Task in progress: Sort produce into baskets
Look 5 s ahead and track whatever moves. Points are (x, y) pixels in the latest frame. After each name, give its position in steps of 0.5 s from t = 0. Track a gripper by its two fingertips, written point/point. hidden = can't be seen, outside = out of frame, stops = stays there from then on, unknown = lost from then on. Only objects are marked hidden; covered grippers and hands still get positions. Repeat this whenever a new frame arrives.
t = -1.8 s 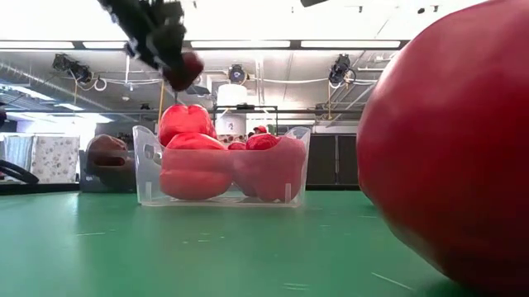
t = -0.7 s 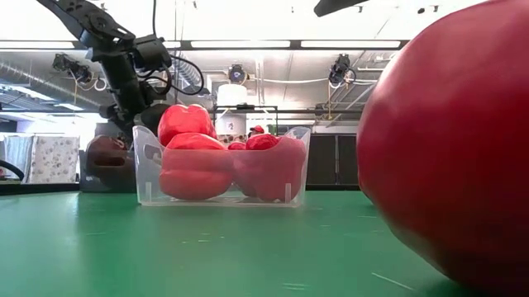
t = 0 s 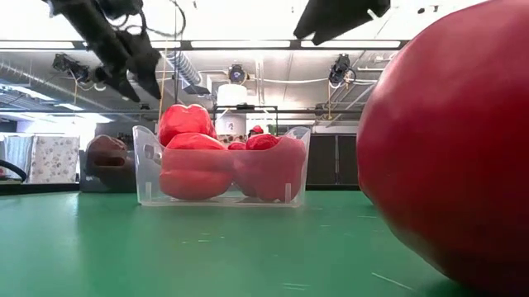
dark red apple: hidden hidden hidden (344, 177) (365, 177) (365, 174) (358, 161) (341, 139) (281, 80) (245, 40) (228, 48)
robot's left gripper: (143, 105)/(163, 103) (150, 88)/(165, 79) (162, 97)/(176, 91) (167, 103)/(180, 98) (159, 121)/(171, 119) (160, 125)/(173, 122) (162, 123)/(175, 120) (189, 109)/(200, 96) (223, 79)/(221, 44) (252, 53)/(242, 11) (252, 54)/(247, 22)
robot's right gripper: (297, 36)/(314, 43) (292, 77)/(307, 78) (308, 90)/(321, 86) (324, 125)/(339, 117) (357, 162)/(377, 157) (352, 174)/(374, 172) (358, 175)/(374, 172) (330, 126)/(343, 130) (262, 29)/(265, 36) (250, 29)/(254, 21) (249, 25)/(258, 18)

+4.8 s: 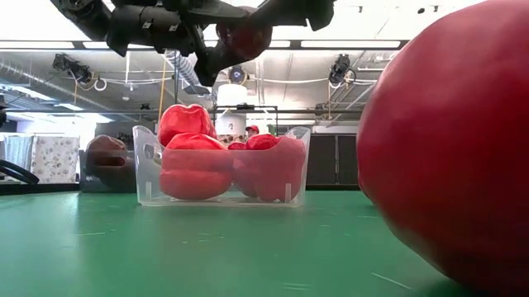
dark red apple: (245, 32) (204, 72) (163, 112) (141, 137) (142, 148) stops
robot's left gripper: (254, 53)/(248, 20) (196, 97)/(207, 86) (142, 133)/(159, 136) (136, 139)/(155, 144) (138, 135)/(158, 141) (150, 126)/(171, 128) (198, 97)/(213, 88) (208, 101)/(219, 89) (202, 120)/(212, 111) (211, 148)/(220, 147) (208, 185)/(217, 179)
robot's right gripper: (249, 24)/(254, 16) (266, 60)/(283, 62) (256, 61)/(271, 69) (257, 60)/(272, 70) (258, 47)/(272, 62) (273, 85)/(287, 88) (260, 127)/(272, 137) (259, 147)/(270, 155) (253, 174)/(266, 179) (251, 106)/(264, 117) (259, 102)/(269, 112)

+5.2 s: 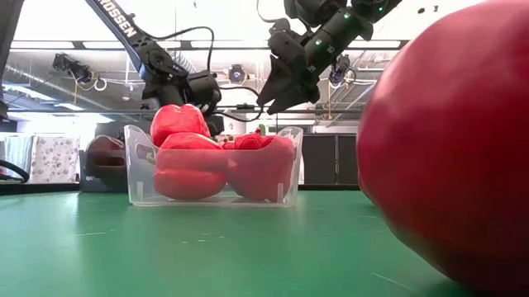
red tomato: hidden (162, 111) (31, 40) hidden hidden hidden hidden hidden hidden hidden hidden
robot's left gripper: (207, 184)/(215, 181) (174, 128)/(175, 122) (52, 71)/(25, 38) outside outside outside outside (56, 71)/outside (66, 86)/outside (43, 138)/outside (8, 146)/outside
robot's right gripper: (259, 103)/(269, 112) (263, 107)/(273, 114) (254, 95)/(266, 103) (244, 81)/(255, 91) (242, 79)/(253, 89) (255, 95)/(270, 102) (305, 130)/(319, 135) (369, 147)/(382, 152) (387, 170)/(404, 169) (373, 99)/(389, 112) outside

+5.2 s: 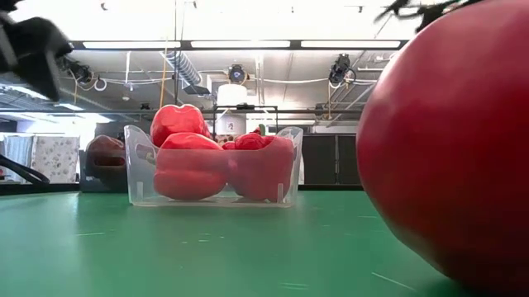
red tomato: hidden hidden hidden hidden hidden hidden hidden (308, 67) (282, 41) (260, 20) hidden
robot's left gripper: (56, 105)/(8, 77) (112, 80)/(90, 55) (115, 76)/(95, 48) (115, 75)/(96, 46) (117, 73)/(99, 42) (117, 70)/(98, 37) (125, 67)/(110, 37) (191, 35)/(194, 1) (241, 36)/outside (266, 47)/outside (195, 49)/(183, 17)
robot's right gripper: (509, 115)/(504, 100) (453, 150)/(469, 133) (420, 178)/(445, 169) (439, 192)/(463, 180) (486, 171)/(509, 158) (506, 178)/(521, 164) (459, 170)/(471, 163) (317, 65)/(320, 79) (288, 27)/(287, 29) (268, 16)/(271, 10) (283, 19)/(296, 39)

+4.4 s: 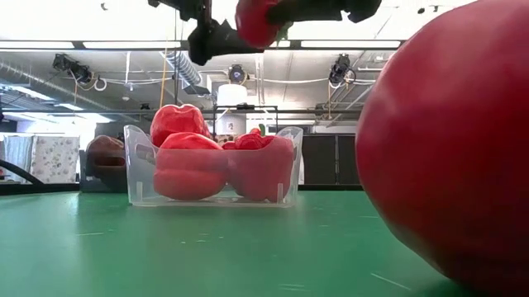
robot's left gripper: (264, 46)/outside (239, 43)/(241, 9) outside outside outside (40, 28)/outside (71, 1)/outside (71, 1)/outside (96, 10)/outside (159, 25)/outside (220, 72)/(205, 43)
robot's right gripper: (268, 17)/(271, 12) (275, 17)/(288, 23) (319, 3)/(321, 57) outside/(340, 51) (436, 22)/(414, 95) outside outside outside (482, 134)/(480, 164) outside outside/(318, 15)

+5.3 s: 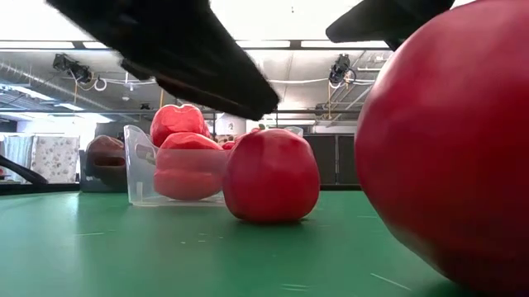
red tomato with green leaves: (459, 145) (459, 145) (459, 145) (459, 145) (459, 145) (459, 145) (459, 145) (459, 145) (418, 112) (377, 78) hidden
robot's left gripper: (262, 107)/(271, 95) (283, 158)/(293, 152) (66, 78)/(29, 56) outside outside outside outside (415, 82)/outside (458, 217)/outside (379, 114)/(411, 37) (8, 65)/outside
robot's right gripper: outside/(329, 33) outside/(335, 39) (341, 13)/(336, 48) (310, 38)/(312, 64) (320, 6)/(316, 54) outside outside/(461, 61) outside/(467, 98) outside/(487, 103) outside/(492, 95) (490, 26)/(438, 85)

